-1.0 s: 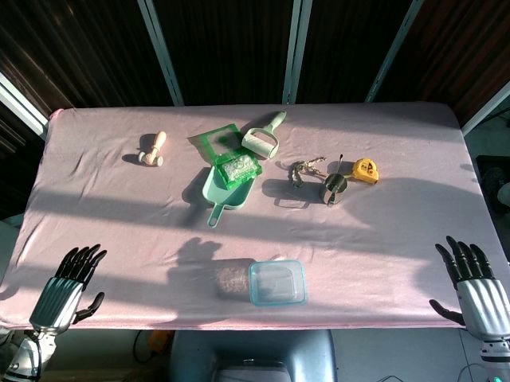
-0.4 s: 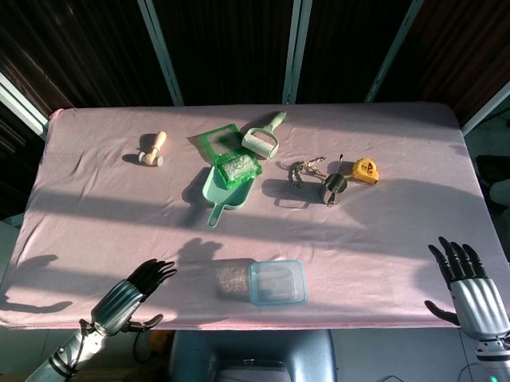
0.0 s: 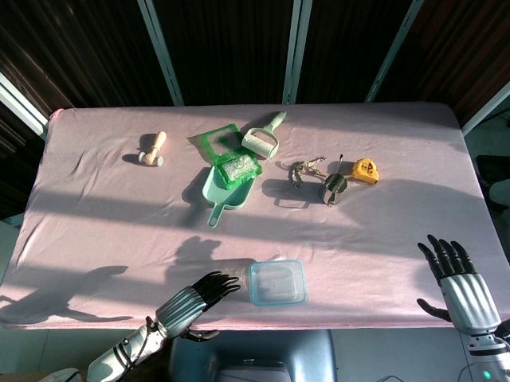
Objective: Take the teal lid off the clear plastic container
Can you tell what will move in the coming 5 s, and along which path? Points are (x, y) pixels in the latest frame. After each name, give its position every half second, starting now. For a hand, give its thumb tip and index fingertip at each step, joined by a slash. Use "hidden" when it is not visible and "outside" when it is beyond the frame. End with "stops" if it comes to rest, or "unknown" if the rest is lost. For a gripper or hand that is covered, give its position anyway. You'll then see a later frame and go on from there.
left robot hand: (219, 332)/(240, 286) (251, 321)/(272, 279) (261, 311)/(280, 269) (265, 305)/(282, 262) (269, 302)/(285, 257) (268, 302)/(285, 259) stops
right robot hand: (418, 299)/(418, 244) (422, 299)/(424, 243) (424, 300)/(427, 243) (426, 301)/(429, 244) (417, 301)/(416, 244) (387, 291)/(373, 240) (329, 294)/(311, 266) (305, 302)/(292, 285) (304, 301)/(291, 284) (304, 299)/(293, 282) (304, 296)/(293, 279)

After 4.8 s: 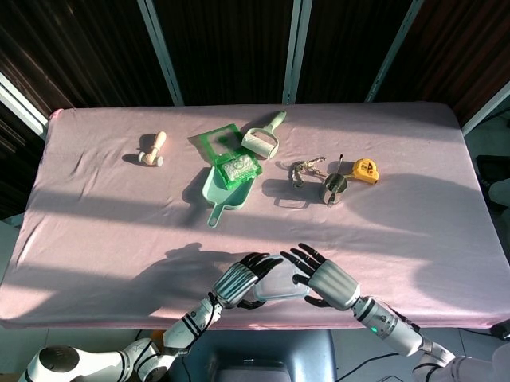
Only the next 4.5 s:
teal plastic lid: (281, 277) (280, 276) (280, 275) (280, 279) (280, 279) (284, 265) (301, 245) (322, 237) (329, 241) (329, 244)
clear plastic container: (280, 276) (280, 275) (280, 275) (279, 278) (278, 278) (276, 273) (268, 270) (263, 269) stops
left robot hand: (265, 301)/(283, 259) (265, 300)/(282, 259) (262, 299)/(280, 259) (262, 302)/(282, 263) (262, 302)/(282, 263) (255, 283)/(270, 242) (237, 265)/(247, 223) (208, 262)/(216, 220) (159, 275)/(165, 232) (122, 286)/(127, 241)
right robot hand: (304, 298)/(293, 280) (304, 294)/(292, 276) (300, 287)/(291, 270) (297, 286)/(288, 273) (294, 288)/(289, 278) (295, 281)/(292, 272) (310, 263)/(308, 255) (329, 253)/(325, 243) (355, 271)/(343, 241) (375, 290)/(355, 240)

